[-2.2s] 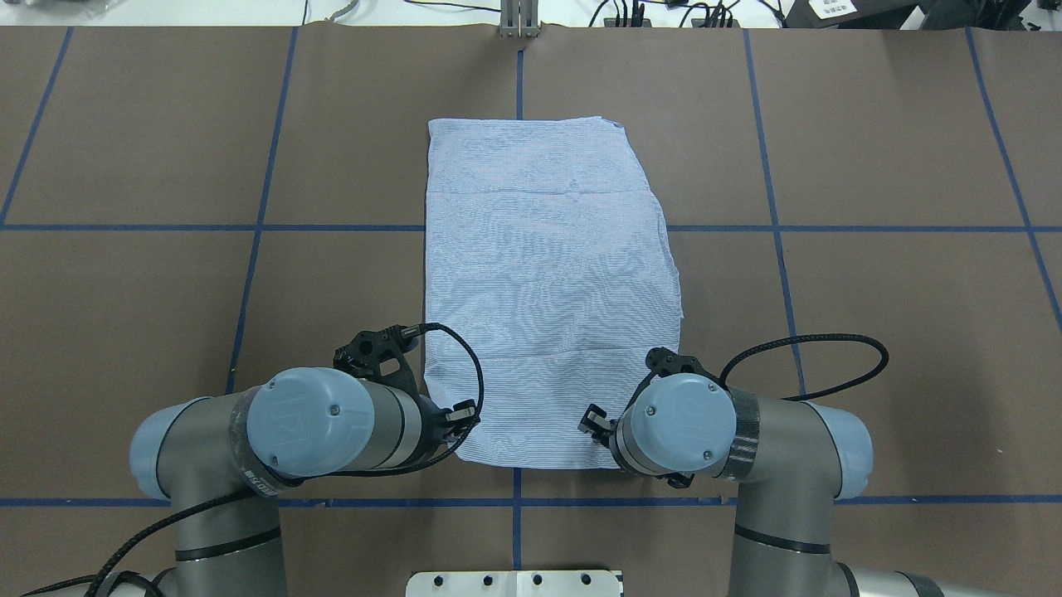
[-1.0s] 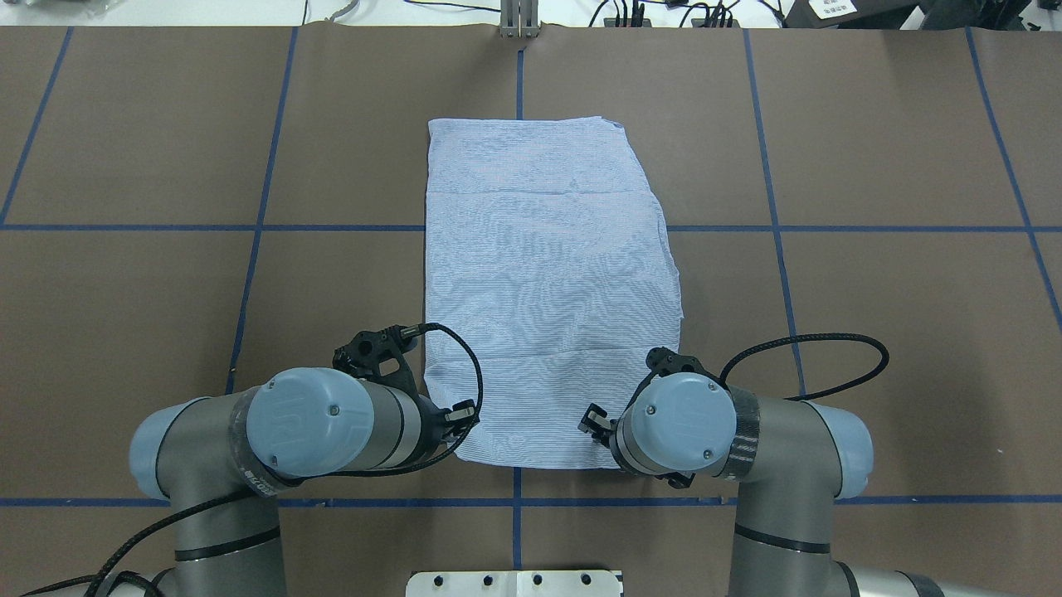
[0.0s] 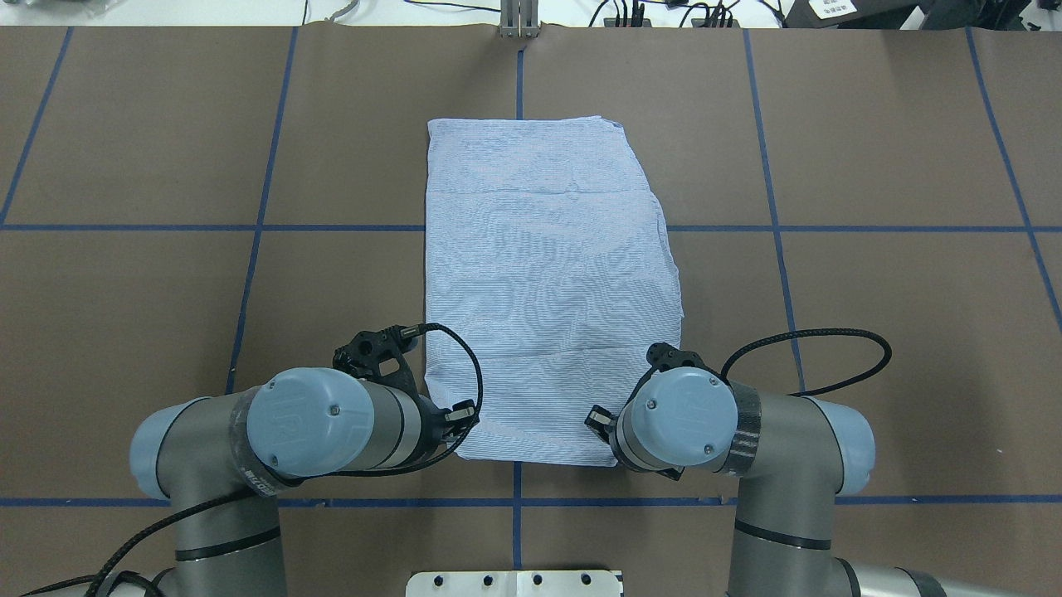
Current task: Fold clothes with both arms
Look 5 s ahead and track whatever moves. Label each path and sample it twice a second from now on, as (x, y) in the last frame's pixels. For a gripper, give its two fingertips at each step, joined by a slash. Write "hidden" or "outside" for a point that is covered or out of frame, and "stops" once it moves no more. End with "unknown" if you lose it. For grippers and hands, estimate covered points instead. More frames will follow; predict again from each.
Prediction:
light blue striped shirt: (549, 295) (549, 295) (542, 319) (531, 394) (523, 437) (526, 425) (526, 405) (522, 397) (522, 387) (526, 368) (529, 345)
robot's left gripper: (451, 432)/(451, 432) (449, 433)/(449, 433) (424, 452)/(425, 452) (404, 526)/(405, 526) outside (380, 529)/(381, 529) (404, 435)/(404, 434) (406, 366)/(407, 366) (408, 338)/(408, 338) (405, 315)/(406, 315) (414, 289)/(414, 289)
robot's right gripper: (623, 448)/(625, 449) (616, 445)/(619, 446) (617, 463)/(620, 465) (610, 524)/(614, 525) (619, 570)/(623, 572) (619, 481)/(623, 483) (602, 401)/(605, 403) (583, 355)/(585, 357) (572, 325)/(574, 327) (580, 299)/(582, 301) (585, 275)/(587, 277)

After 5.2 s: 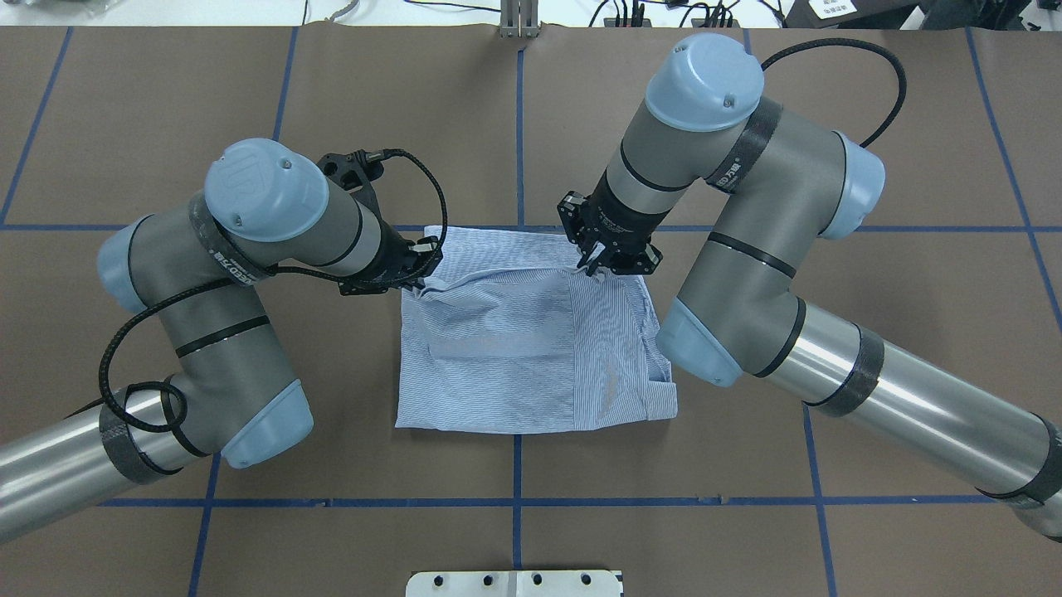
robot's left gripper: (417, 282)/(418, 281) (377, 256)/(421, 238) (318, 233)/(382, 214) (179, 162)/(250, 165) outside/(37, 112) outside outside outside outside outside outside
robot's right gripper: (585, 266)/(589, 269) (580, 222)/(624, 255) (551, 239)/(611, 273) (623, 201)/(692, 218) (844, 159)/(917, 148) outside outside outside outside outside outside

